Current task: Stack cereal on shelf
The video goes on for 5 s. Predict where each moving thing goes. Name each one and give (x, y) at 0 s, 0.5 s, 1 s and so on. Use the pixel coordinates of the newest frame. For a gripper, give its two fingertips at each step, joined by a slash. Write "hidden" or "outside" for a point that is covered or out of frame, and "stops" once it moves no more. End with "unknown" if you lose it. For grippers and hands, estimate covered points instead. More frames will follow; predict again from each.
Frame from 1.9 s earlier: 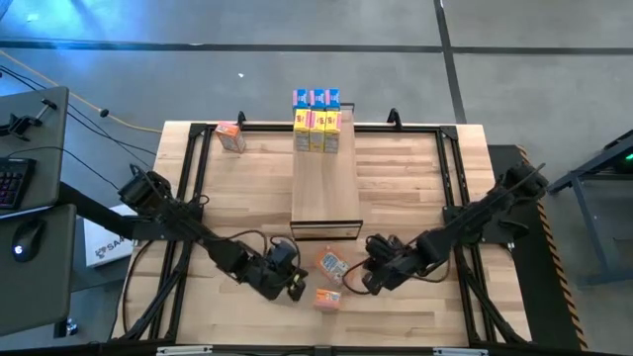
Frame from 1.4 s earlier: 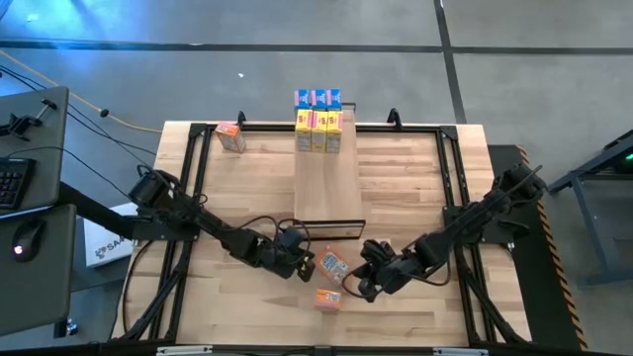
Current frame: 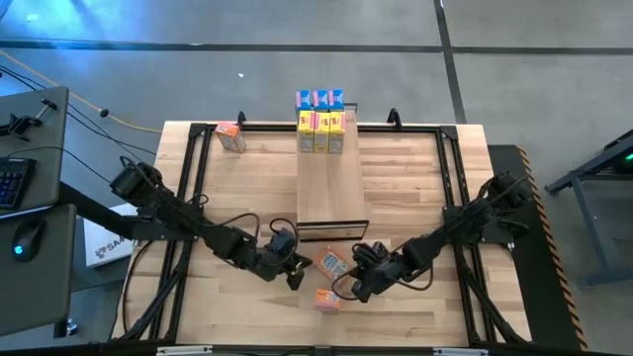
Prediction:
orange cereal box: (334, 265) (345, 264) (355, 263) (363, 269) (366, 274) (366, 275) (366, 276) (366, 277) (363, 279) (363, 280) (349, 281)
robot's left gripper: (312, 263)/(312, 263) (311, 263)/(311, 263) (310, 264)/(310, 264) (310, 270)/(310, 270) (308, 280)/(308, 280) (312, 265)/(312, 265) (314, 266)/(314, 266) (314, 266)/(314, 266) (317, 270)/(317, 270) (321, 272)/(321, 272) (325, 271)/(325, 271)
robot's right gripper: (350, 274)/(350, 274) (367, 267)/(367, 267) (356, 260)/(356, 260) (365, 280)/(365, 280) (393, 279)/(393, 279) (380, 267)/(380, 267) (357, 260)/(357, 260) (364, 255)/(364, 255) (354, 270)/(354, 270) (390, 281)/(390, 281) (371, 274)/(371, 274)

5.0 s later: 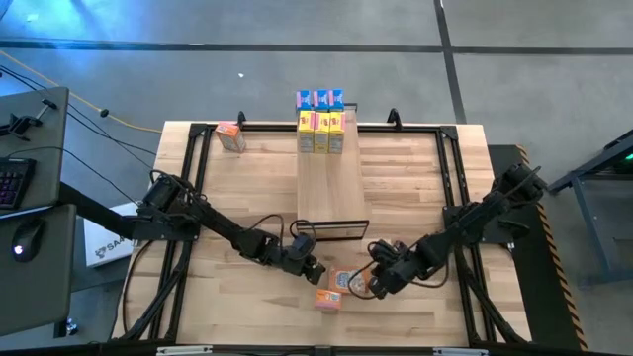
robot's left gripper: (325, 271)/(325, 271) (326, 275)/(326, 275) (332, 280)/(332, 280) (336, 278)/(336, 278) (340, 275)/(340, 275) (344, 265)/(344, 265) (345, 265)/(345, 265) (346, 266)/(346, 266) (348, 264)/(348, 264) (348, 263)/(348, 263) (346, 257)/(346, 257)
robot's right gripper: (371, 274)/(371, 274) (372, 284)/(372, 284) (369, 283)/(369, 283) (368, 281)/(368, 281) (356, 271)/(356, 271) (353, 274)/(354, 274) (357, 285)/(360, 278) (363, 282)/(367, 274) (351, 272)/(352, 271) (349, 278)/(349, 278) (349, 280)/(349, 280)

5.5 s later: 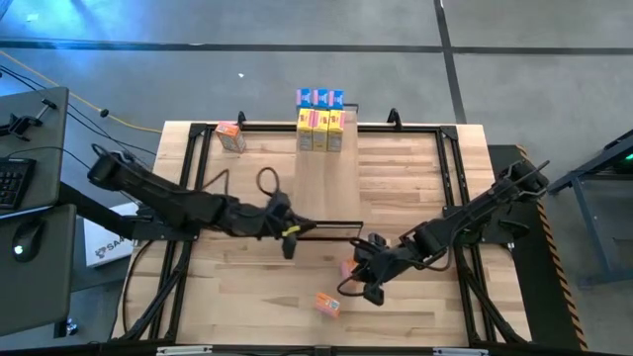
orange cereal box: (351, 274) (350, 268) (346, 267) (345, 267) (344, 267) (343, 268) (341, 270) (342, 272) (305, 252) (331, 184) (341, 158)
robot's left gripper: (318, 226)/(318, 226) (278, 217)/(278, 217) (261, 214)/(261, 214) stops
robot's right gripper: (351, 279)/(352, 275) (347, 276)/(360, 266) (338, 275)/(358, 268) (340, 269)/(360, 263) (332, 269)/(354, 266) (333, 263)/(355, 261) (335, 264)/(353, 262) (340, 267)/(352, 265) (311, 246)/(322, 246) (336, 169)/(347, 169) (341, 153)/(352, 153)

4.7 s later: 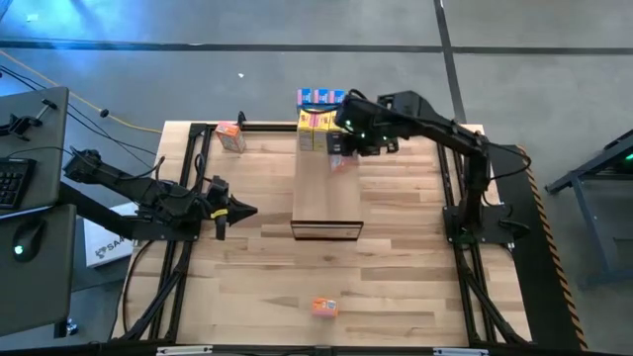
robot's left gripper: (258, 211)/(258, 211) (258, 210)/(258, 210) (258, 210)/(258, 210) (258, 211)/(258, 211) (257, 211)/(257, 211) (257, 211)/(257, 211) (257, 210)/(257, 210) (257, 210)/(257, 210) (257, 210)/(257, 210) (257, 210)/(257, 210) (250, 187)/(250, 187)
robot's right gripper: (343, 154)/(354, 154) (340, 153)/(351, 153) (335, 149)/(352, 149) (342, 159)/(357, 153) (344, 177)/(345, 175) (334, 169)/(334, 169) (351, 177)/(351, 177) (337, 172)/(337, 172) (345, 175)/(345, 175) (340, 161)/(340, 161) (336, 165)/(336, 165)

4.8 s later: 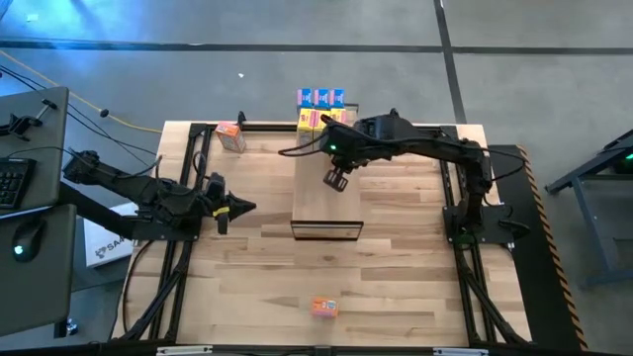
robot's left gripper: (257, 206)/(257, 206) (236, 159)/(238, 160) (246, 138)/(252, 138) (234, 116)/(234, 116) (224, 116)/(224, 116) (222, 124)/(223, 124) (219, 127)/(220, 127) (226, 121)/(226, 121) (223, 111)/(223, 111) (240, 112)/(240, 112) (226, 145)/(226, 145)
robot's right gripper: (337, 162)/(337, 162) (336, 167)/(336, 167) (364, 152)/(364, 152) (378, 153)/(378, 153) (378, 150)/(378, 150) stops

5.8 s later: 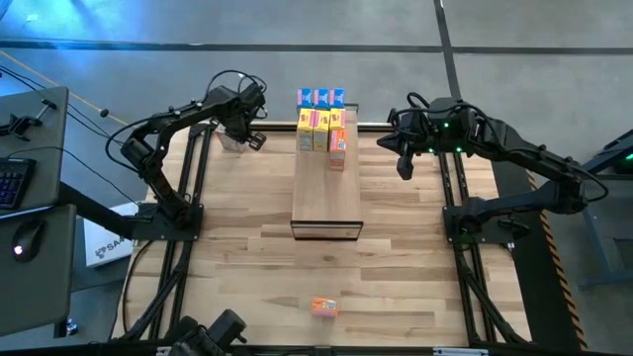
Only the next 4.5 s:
robot's left gripper: (240, 141)/(240, 141) (229, 146)/(229, 146) (241, 137)/(241, 137) (250, 129)/(250, 129) (240, 119)/(243, 125) (229, 118)/(235, 131) (228, 117)/(234, 130) (232, 117)/(239, 129) (237, 118)/(242, 131) (230, 112)/(238, 133)

